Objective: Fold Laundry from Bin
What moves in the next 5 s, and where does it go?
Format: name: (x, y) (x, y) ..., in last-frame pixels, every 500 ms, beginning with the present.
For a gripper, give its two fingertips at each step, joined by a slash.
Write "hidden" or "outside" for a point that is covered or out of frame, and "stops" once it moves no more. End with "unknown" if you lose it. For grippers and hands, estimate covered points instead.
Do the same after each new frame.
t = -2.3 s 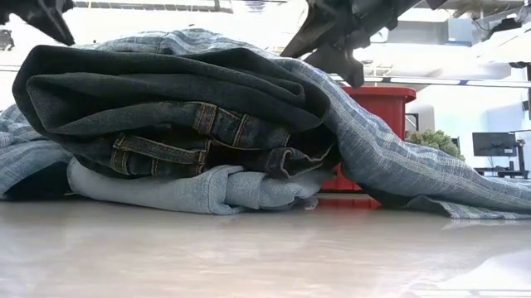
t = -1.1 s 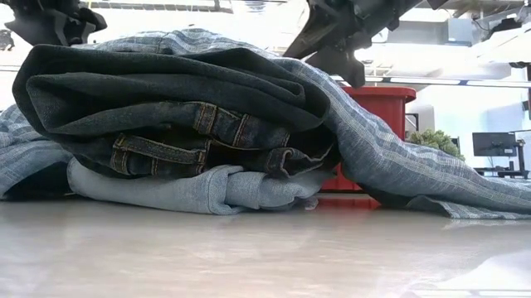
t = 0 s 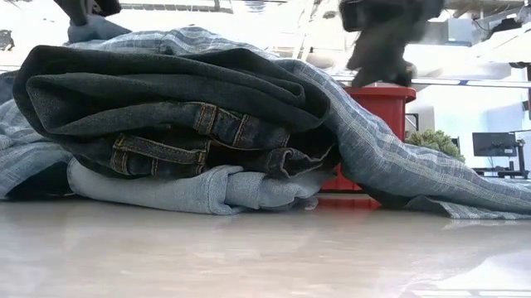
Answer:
blue plaid shirt: (232, 124) (230, 122) (232, 123) (232, 123) (236, 123) (245, 120) (210, 86) (201, 78) (199, 76) (202, 77) (196, 70)
robot's left gripper: (90, 27)/(90, 27) (101, 14)/outside outside (263, 59)/(266, 53) outside (259, 77)/(263, 64) (281, 59)/(290, 35) outside (236, 23)/(219, 26) (216, 64)/(195, 75) (218, 66)/(218, 66)
robot's right gripper: (352, 77)/(357, 95) (460, 142)/(487, 156) (447, 197)/(498, 216) (458, 218)/(483, 226) (477, 222)/(481, 224) (447, 122)/(448, 123) outside outside outside outside outside

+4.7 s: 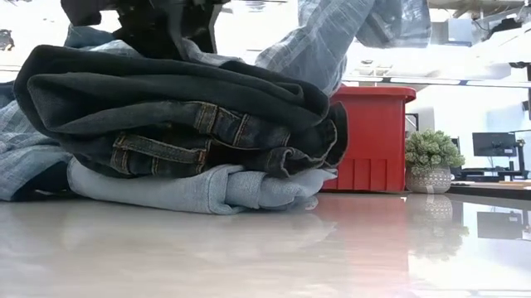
blue plaid shirt: (202, 78) (192, 65) (189, 62) (189, 63) (129, 58) (75, 66) hidden hidden hidden hidden hidden
robot's left gripper: (219, 78)/(202, 88) (220, 26)/(220, 26) (193, 38)/(188, 35) (212, 44)/(211, 43) outside outside outside outside outside outside outside
robot's right gripper: outside outside outside outside outside (175, 3)/(179, 13) outside/(278, 10) outside outside outside outside

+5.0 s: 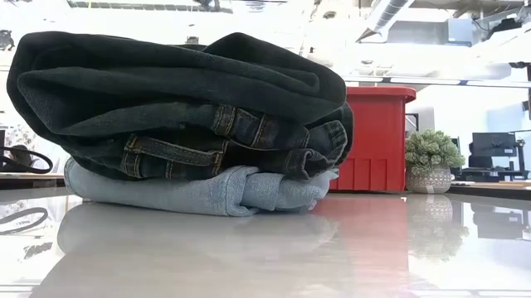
blue plaid shirt: hidden (141, 7) hidden hidden (177, 3) (166, 5) (165, 6) (170, 10) (170, 18) (183, 22) (201, 20)

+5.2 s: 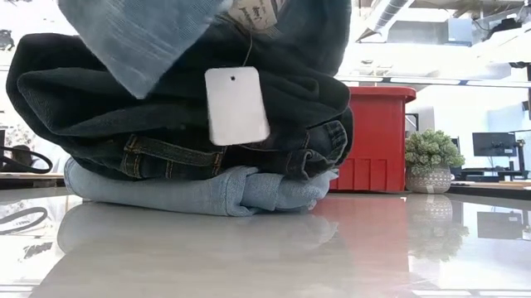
blue plaid shirt: (207, 18) (234, 12) (249, 12) hidden hidden hidden (245, 51) stops
robot's left gripper: outside outside outside outside outside (210, 7)/(210, 7) (214, 3)/(214, 3) outside outside outside (187, 5)/outside
robot's right gripper: outside outside outside outside outside (269, 28)/(271, 38) outside/(279, 7) (259, 17)/(256, 32) (263, 47)/(256, 60) (262, 53)/(258, 58) (276, 57)/(275, 58)

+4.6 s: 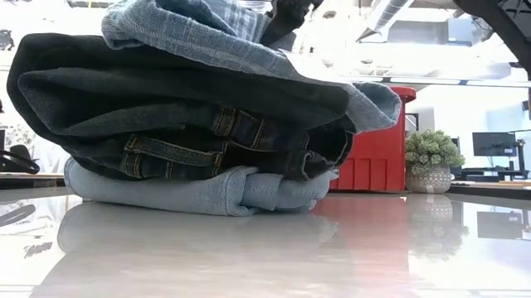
blue plaid shirt: (245, 53) (246, 53) (246, 53) (246, 53) (246, 53) (247, 51) (247, 43) (260, 17) (224, 5) (232, 19) (245, 29)
robot's left gripper: outside outside outside (234, 15)/(234, 5) (218, 27)/(217, 18) (208, 48)/(208, 29) outside outside outside outside outside
robot's right gripper: (264, 54)/(263, 56) (276, 58)/(276, 59) (275, 55)/(274, 56) (275, 55)/(274, 56) (275, 55)/(275, 56) (275, 51)/(274, 52) (284, 1)/(283, 2) outside outside outside outside

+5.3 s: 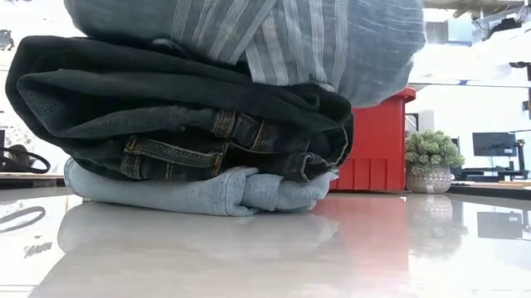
blue plaid shirt: (253, 35) (242, 40) (239, 40) (238, 41) (236, 41) (231, 41) (229, 43) (229, 43) (239, 31) (235, 29) (227, 29)
robot's left gripper: outside (169, 61)/(169, 61) (182, 57)/(182, 57) (181, 50)/(181, 50) (172, 48)/(172, 48) (162, 46)/(162, 46) (161, 48)/(161, 48) (158, 56)/(150, 46) outside outside outside
robot's right gripper: outside (305, 63)/(304, 71) outside/(328, 21) outside outside (354, 46)/(324, 24) (333, 84)/(319, 57) (325, 67)/(324, 66) (334, 13)/(333, 15) (318, 23)/(317, 25) (306, 18)/(305, 20)

